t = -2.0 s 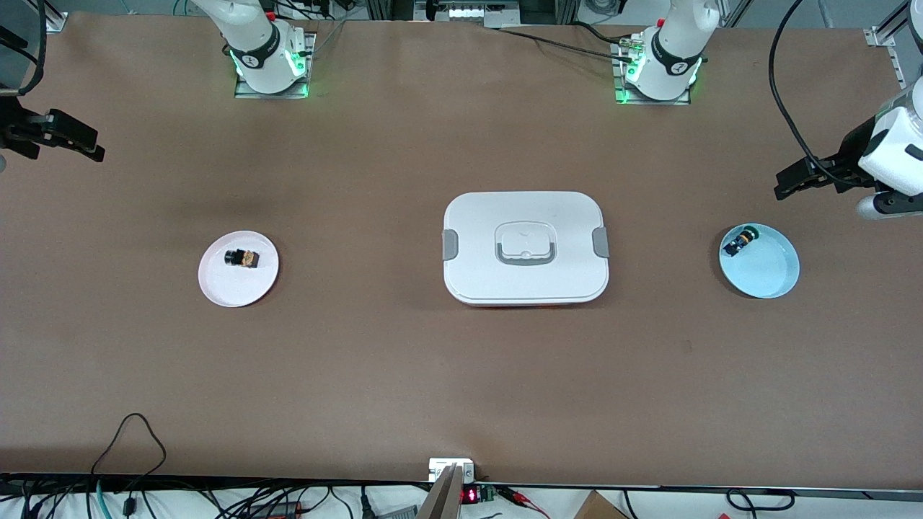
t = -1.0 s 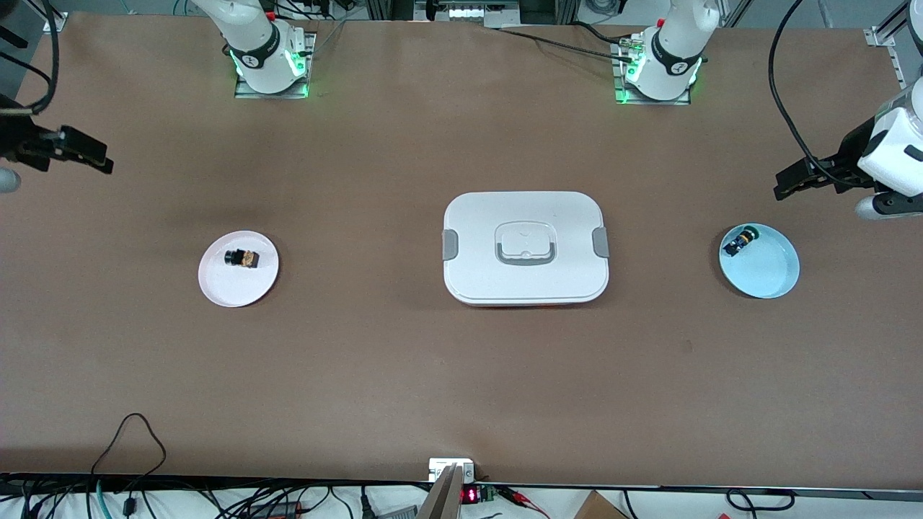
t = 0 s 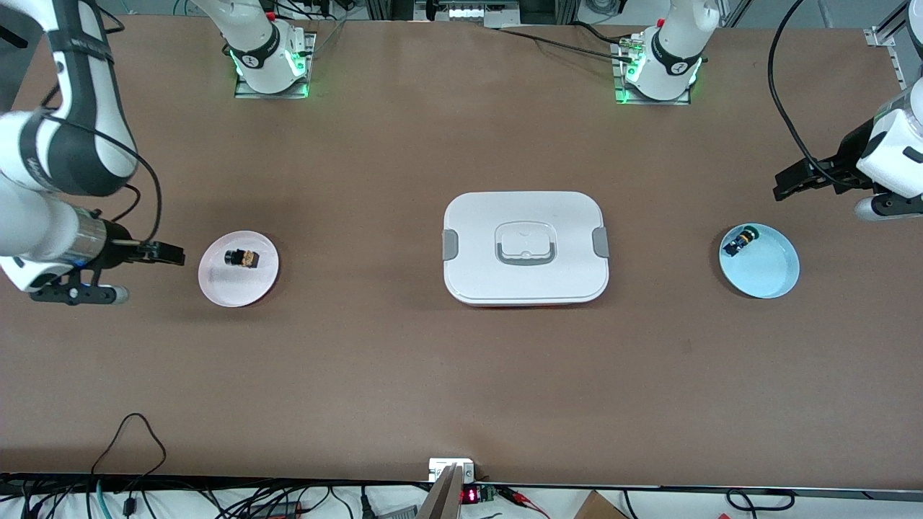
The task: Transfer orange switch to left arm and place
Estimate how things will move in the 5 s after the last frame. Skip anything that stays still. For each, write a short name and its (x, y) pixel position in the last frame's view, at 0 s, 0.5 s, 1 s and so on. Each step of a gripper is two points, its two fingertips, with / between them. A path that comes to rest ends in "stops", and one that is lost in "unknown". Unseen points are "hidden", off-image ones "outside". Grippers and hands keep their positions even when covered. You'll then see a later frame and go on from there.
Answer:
orange and black switch: (241, 258) (241, 258) (241, 258) (241, 258) (241, 258) (241, 258) (243, 257) (249, 257) (257, 254) (266, 239) (281, 224)
robot's right gripper: (134, 258)/(180, 261) (177, 266)/(217, 268) (205, 264)/(243, 265) (215, 266)/(252, 266) (220, 259)/(256, 261) (216, 257)/(253, 258) (217, 256)/(254, 258) (222, 259)/(256, 261) (235, 261)/(263, 261) (226, 258)/(257, 254) (256, 243)/(289, 230)

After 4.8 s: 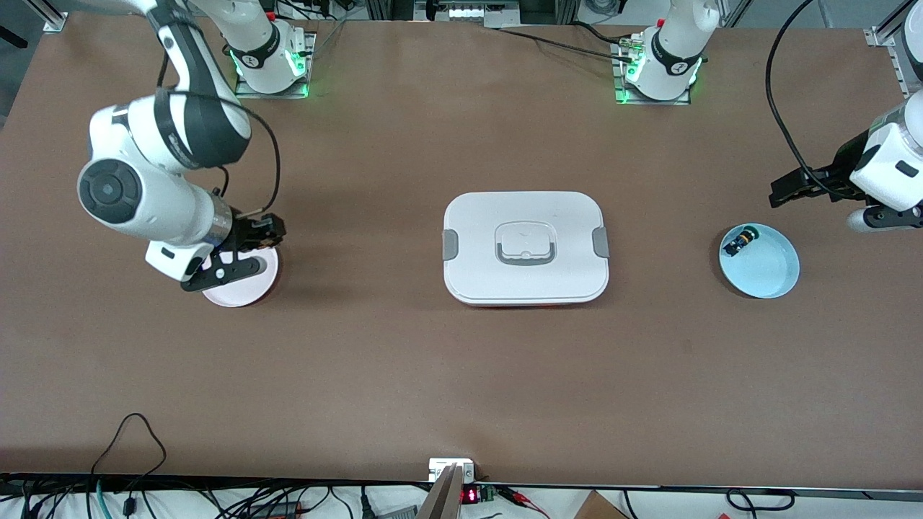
orange and black switch: (273, 229) (300, 213) (328, 196) (371, 191) (423, 193) (436, 191) (456, 177) (473, 170) (478, 170) stops
robot's left gripper: (773, 202)/(828, 197) (772, 203)/(827, 198) (720, 184)/(754, 184) (637, 167)/(637, 167) (506, 160)/(506, 162) (478, 165)/(477, 167) (480, 170)/(476, 170) (478, 169)/(474, 169) (471, 168)/(469, 168) stops
robot's right gripper: (241, 248)/(274, 239) (278, 233)/(306, 208) (323, 216)/(336, 176) (367, 208)/(369, 163) (433, 221)/(435, 174) (445, 216)/(447, 167) (469, 199)/(469, 150) (483, 193)/(483, 145) (487, 192)/(488, 145) (489, 193)/(490, 146) (483, 195)/(486, 132)

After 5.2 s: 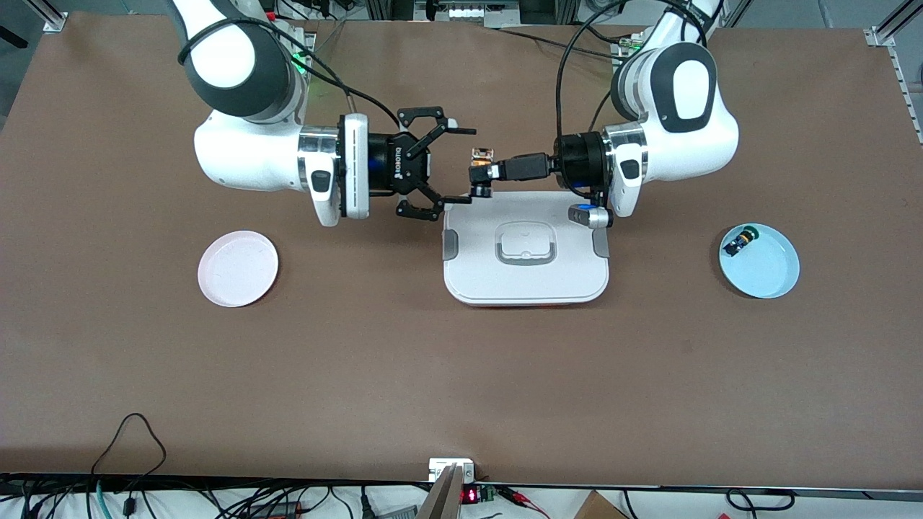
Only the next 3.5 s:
orange and black switch: (482, 173) (546, 210) (651, 227) (737, 239) (763, 255) (769, 264) stops
robot's left gripper: (469, 175)/(468, 175) (529, 212)/(537, 213) (637, 231)/(651, 231) (735, 239)/(752, 238) (757, 259)/(774, 258) (760, 267)/(777, 266) (762, 270)/(788, 269) (784, 262)/(828, 260)
robot's right gripper: (472, 197)/(476, 135) (381, 210)/(380, 151) (315, 192)/(305, 138) (291, 184)/(301, 151) (216, 199)/(256, 189) (87, 209)/(146, 209) (59, 197)/(117, 201) (58, 187)/(116, 188)

